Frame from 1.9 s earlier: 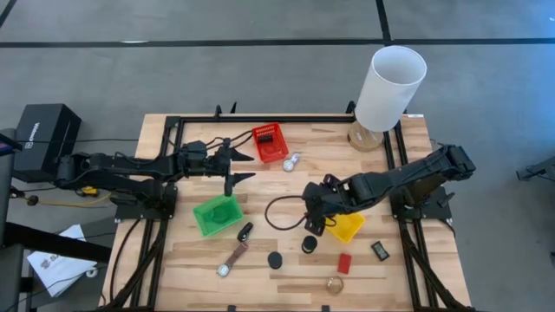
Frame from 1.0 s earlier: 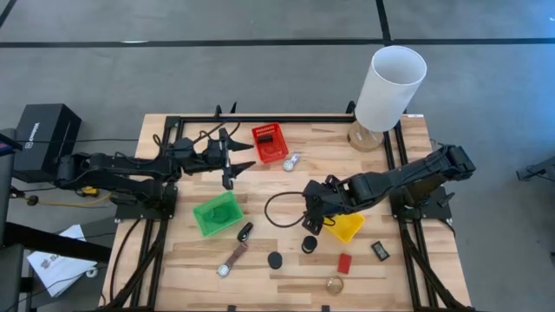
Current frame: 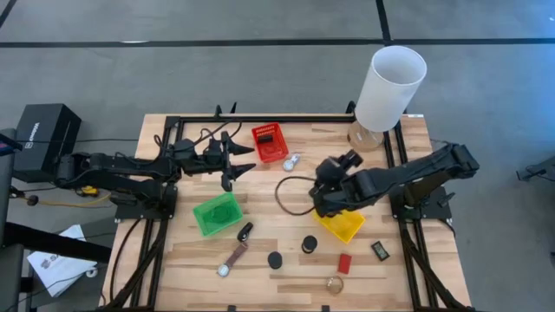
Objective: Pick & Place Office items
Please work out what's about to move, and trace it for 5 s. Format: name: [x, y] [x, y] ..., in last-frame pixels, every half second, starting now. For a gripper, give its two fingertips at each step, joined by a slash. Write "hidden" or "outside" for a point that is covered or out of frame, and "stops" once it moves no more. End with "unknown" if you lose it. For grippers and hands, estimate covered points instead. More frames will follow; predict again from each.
small black stapler: [245, 231] [245, 231] [245, 231] hidden [245, 231] [245, 231] [246, 231] [247, 229] [248, 227] [225, 208] [214, 212]
robot's left gripper: [255, 151]/[256, 164] [260, 180]/[258, 193] [260, 207]/[260, 220] [251, 224]/[252, 237] [237, 227]/[241, 237] [239, 217]/[244, 226] [240, 228]/[246, 235] [242, 228]/[247, 234] [248, 227]/[249, 230] [227, 207]/[229, 209] [212, 203]/[214, 207]
robot's right gripper: [318, 169]/[330, 157] [335, 157]/[349, 147] [340, 160]/[352, 147] [308, 205]/[304, 187] [301, 194]/[297, 178] stops

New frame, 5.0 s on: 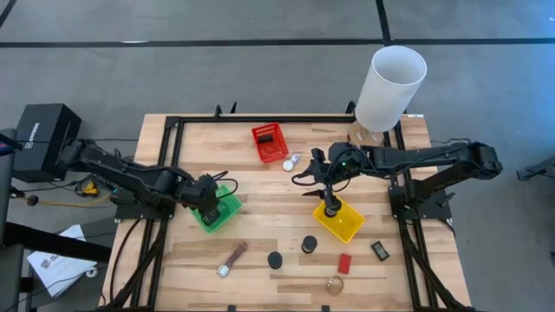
robot's left gripper: [212, 203]/[214, 207] [212, 203]/[216, 209] [227, 204]/[231, 210] [229, 201]/[232, 207] [230, 201]/[233, 207] [240, 213]/[242, 221] [245, 225]/[247, 234] [246, 223]/[248, 231] [249, 218]/[251, 226] [250, 217]/[251, 226] [254, 207]/[255, 215]
robot's right gripper: [302, 195]/[299, 179] [302, 194]/[299, 179] [302, 194]/[299, 179] [302, 194]/[299, 179] [302, 194]/[299, 179] [302, 194]/[298, 178] [296, 192]/[293, 176] [278, 186]/[278, 171] [290, 185]/[291, 170] [301, 216]/[301, 201] [307, 257]/[303, 240]

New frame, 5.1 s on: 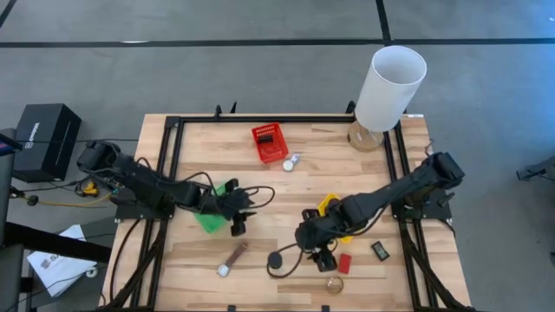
robot's left gripper: [254, 204]/[256, 212] [256, 195]/[258, 203] [257, 194]/[259, 202] [257, 194]/[260, 202] stops
robot's right gripper: [309, 260]/[304, 243] [344, 279]/[335, 262] [350, 280]/[337, 268] [348, 280]/[336, 267] [348, 273]/[336, 260] [354, 269]/[342, 257] [351, 264]/[339, 253] [350, 270]/[337, 261] [347, 270]/[340, 263] [352, 260]/[347, 253] [351, 243]/[346, 235]

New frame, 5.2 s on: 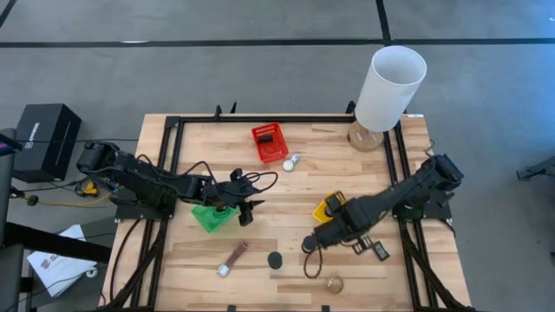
small red box: hidden hidden [284, 126] [275, 127] [272, 140] [272, 148] stops
robot's right gripper: [347, 225]/[341, 216] [315, 169]/[311, 160] [284, 132]/[284, 122] [272, 133]/[274, 125] [268, 139]/[271, 131] [265, 143]/[269, 137] [269, 142]/[275, 134] [272, 148]/[276, 140] [288, 162]/[290, 153] [313, 197]/[311, 187] [331, 231]/[326, 220]

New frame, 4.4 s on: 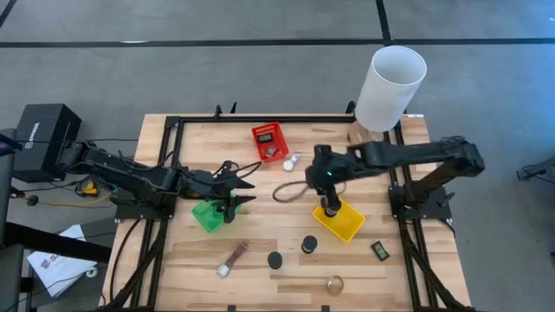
robot's right gripper: [310, 187]/[308, 177] [328, 229]/[323, 219] [327, 232]/[322, 222] [297, 232]/[294, 221] [287, 249]/[279, 233] [291, 249]/[284, 234] [294, 254]/[287, 240] [298, 253]/[293, 239] [300, 255]/[295, 241] [303, 255]/[298, 241] [306, 254]/[302, 241]

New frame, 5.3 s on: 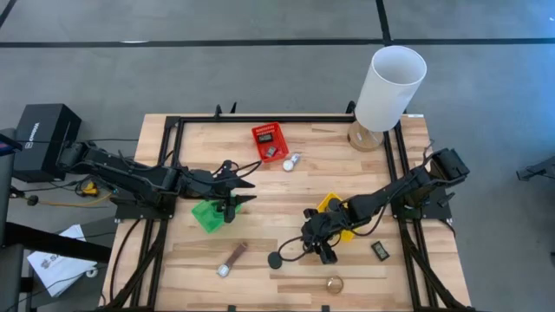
small jar with black lid: [310, 244] [310, 244] hidden hidden hidden hidden [346, 221] [343, 217] stops
robot's right gripper: [306, 253]/[302, 242] [306, 254]/[302, 244] [313, 252]/[310, 241] [325, 248]/[322, 236] [336, 234]/[333, 222] [342, 225]/[340, 213] [340, 227]/[340, 215] [339, 221]/[340, 209] [339, 220]/[341, 208] [337, 217]/[340, 204] [340, 214]/[342, 201]

